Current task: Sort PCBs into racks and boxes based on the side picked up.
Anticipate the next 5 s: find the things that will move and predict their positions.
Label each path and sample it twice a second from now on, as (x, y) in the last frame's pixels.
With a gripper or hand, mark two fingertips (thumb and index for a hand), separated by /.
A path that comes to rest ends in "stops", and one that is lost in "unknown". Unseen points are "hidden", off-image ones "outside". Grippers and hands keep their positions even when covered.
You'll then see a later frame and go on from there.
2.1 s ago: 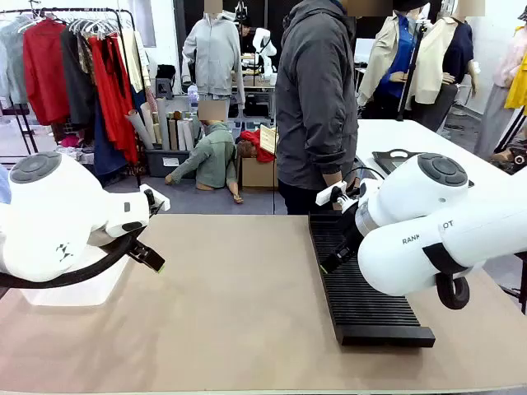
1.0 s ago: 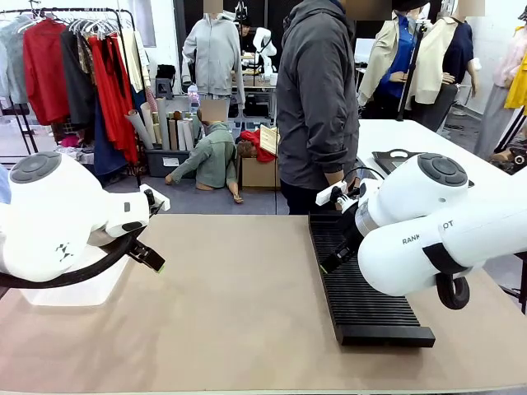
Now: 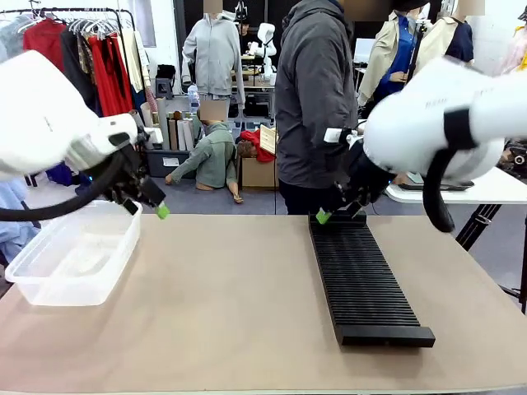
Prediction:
black tray: (422, 169) (416, 165) (393, 163) (343, 168) (282, 178) (245, 190) (235, 193) (237, 194) (238, 195) (234, 197) (229, 193)
green circuit board: hidden hidden hidden (323, 169) (260, 175) (225, 187) (218, 191) (224, 190) (229, 189) (226, 194) (224, 192)
green circuit board: hidden hidden (391, 157) (355, 167) (302, 178) (268, 189) (258, 192) (260, 194) (261, 196) (257, 197) (253, 193)
hand on the left: outside (414, 177)/(418, 186) (371, 168)/(371, 176) (295, 164)/(292, 171) (244, 163)/(227, 171) (238, 176)/(202, 184) (233, 183)/(201, 190) (233, 180)/(216, 185) (233, 177)/(230, 180) (228, 180)/(231, 182) (226, 179)/(230, 179)
hand on the right: outside outside (384, 142)/(379, 147) (374, 158)/(372, 163) (331, 173)/(336, 181) (298, 181)/(303, 189) (289, 183)/(294, 192) (291, 186)/(296, 195) (292, 190)/(297, 199) (287, 191)/(291, 200) (274, 187)/(287, 196)
robot's left gripper: (165, 218)/(138, 213) (150, 166)/(137, 182) (99, 133)/(95, 159) (62, 134)/(65, 164) stops
robot's right gripper: (350, 214)/(321, 220) (356, 191)/(337, 171) (397, 169)/(397, 133) (416, 173)/(424, 135) (416, 173)/(424, 136) (416, 173)/(424, 136) (416, 173)/(424, 136) (416, 173)/(424, 136) (416, 173)/(424, 136) (416, 173)/(424, 136) (409, 184)/(416, 147)

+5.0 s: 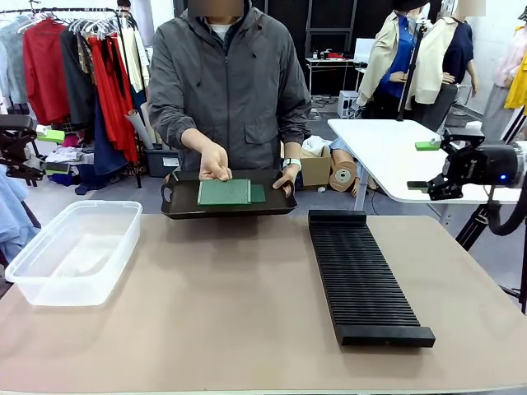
green circuit board: (224, 192) (226, 190) (228, 192) (230, 195) (233, 198) (236, 202) (240, 207) (242, 209) (245, 211) (248, 211) (250, 210)
green circuit board: (253, 193) (254, 193) (256, 193) (257, 193) (259, 194) (262, 195) stops
hand on the left: (226, 179)/(230, 179) (228, 176)/(231, 179) (229, 179)/(231, 181) (231, 182)/(230, 184) (234, 185)/(232, 187) (238, 188)/(236, 191) (242, 192)/(240, 195) (243, 194)/(241, 197) (246, 197)/(242, 199) stops
hand on the right: (274, 187)/(287, 196) (274, 187)/(289, 195) (275, 187)/(290, 195) (275, 187)/(291, 195) (279, 187)/(294, 195) (285, 186)/(298, 195) (291, 186)/(302, 195) (292, 186)/(303, 195) (291, 186)/(302, 195) stops
robot's right gripper: (409, 184)/(416, 147) (386, 197)/(391, 162) (353, 202)/(357, 168) (332, 207)/(336, 176) (307, 212)/(310, 182) (286, 216)/(289, 187) (263, 225)/(265, 197) (249, 224)/(249, 198) (247, 219)/(248, 193) (246, 216)/(246, 198) (247, 209)/(247, 205)

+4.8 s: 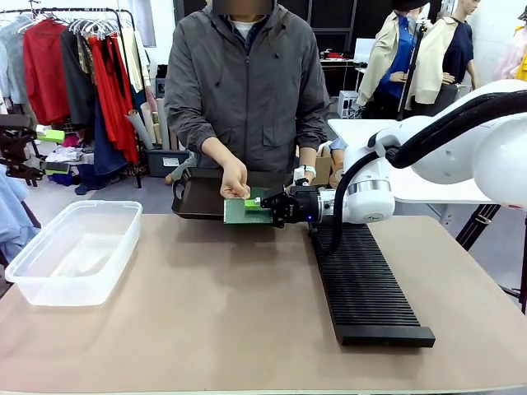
black tray: (238, 195) (237, 194) (236, 193) (236, 194) (233, 194) (231, 194) stops
green circuit board: (249, 211) (251, 210) (250, 209) (251, 209) (251, 209) (251, 209) (251, 209) (252, 207) (259, 196) (282, 184) (309, 173)
green circuit board: (263, 197) (263, 196) (262, 195) (261, 195) (259, 195) (257, 194) stops
hand on the left: (248, 197)/(244, 200) (249, 197)/(245, 200) (249, 197)/(245, 200) (249, 197)/(245, 200) (214, 185)/(215, 192) (195, 184)/(195, 192) (181, 187)/(177, 193) (170, 188)/(162, 193) (170, 188)/(162, 193) (171, 186)/(164, 192) (173, 185)/(166, 190)
hand on the right: (289, 187)/(301, 195) (287, 188)/(300, 196) (285, 188)/(299, 195) (285, 187)/(298, 195) (283, 186)/(297, 195) (280, 186)/(295, 195) stops
robot's right gripper: (246, 212)/(246, 203) (250, 207)/(250, 207) (249, 207)/(249, 206) (250, 207)/(250, 206) (250, 207)/(250, 206) (250, 207)/(250, 206) (250, 207)/(250, 206) (250, 207)/(250, 206) (255, 198)/(255, 198) (280, 177)/(280, 176) (308, 171)/(309, 170)

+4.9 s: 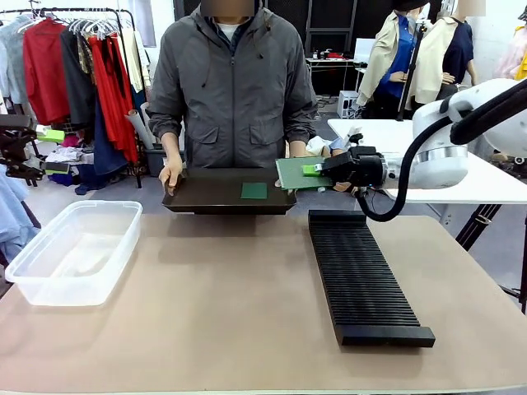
green circuit board: (304, 173) (329, 176) (345, 185) (364, 184) (362, 198) (360, 211) (357, 222) (357, 224) stops
robot's right gripper: (302, 170)/(303, 170) (329, 173)/(329, 173) (346, 184)/(346, 184) (364, 185)/(364, 185) (365, 196)/(365, 196) (360, 212)/(361, 212) (358, 221)/(358, 221) (358, 223)/(358, 223) stops

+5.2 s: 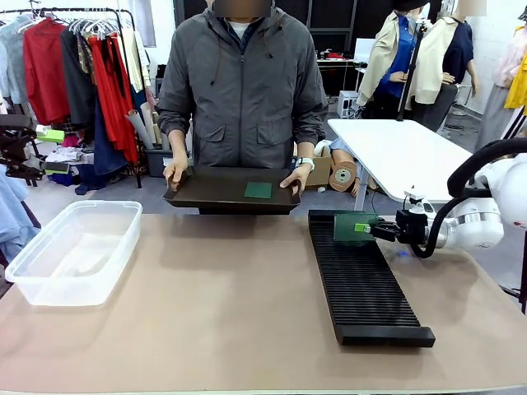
hand on the right: (281, 185)/(294, 193) (280, 185)/(294, 193) (279, 185)/(293, 194) (279, 185)/(293, 194) (280, 186)/(294, 195) (281, 187)/(294, 195) (281, 187)/(294, 196) (283, 185)/(293, 196) (269, 184)/(287, 195) (242, 184)/(276, 193) (252, 185)/(276, 189)

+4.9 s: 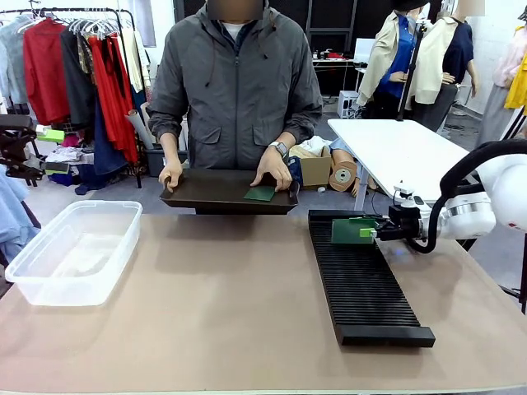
green circuit board: (260, 193) (263, 188) (264, 188) (266, 188) (271, 188) (267, 186) (259, 183) (252, 180) (237, 170) (232, 168) (231, 175)
hand on the right: (251, 185)/(277, 190) (255, 182)/(275, 183) (260, 179)/(273, 181) (261, 177)/(269, 179) (265, 178)/(263, 175) (262, 174)/(258, 171) (257, 170)/(253, 168) (252, 166)/(248, 164) (239, 156)/(233, 153) (232, 152)/(225, 149) (229, 158)/(221, 155)
robot's right gripper: (352, 223)/(361, 232) (352, 224)/(362, 232) (352, 224)/(362, 232) (352, 224)/(362, 232) (352, 224)/(362, 232) (353, 224)/(363, 233) (353, 213)/(363, 223) (350, 202)/(361, 212) (345, 201)/(352, 202) (344, 196)/(348, 178) (353, 186)/(353, 157)

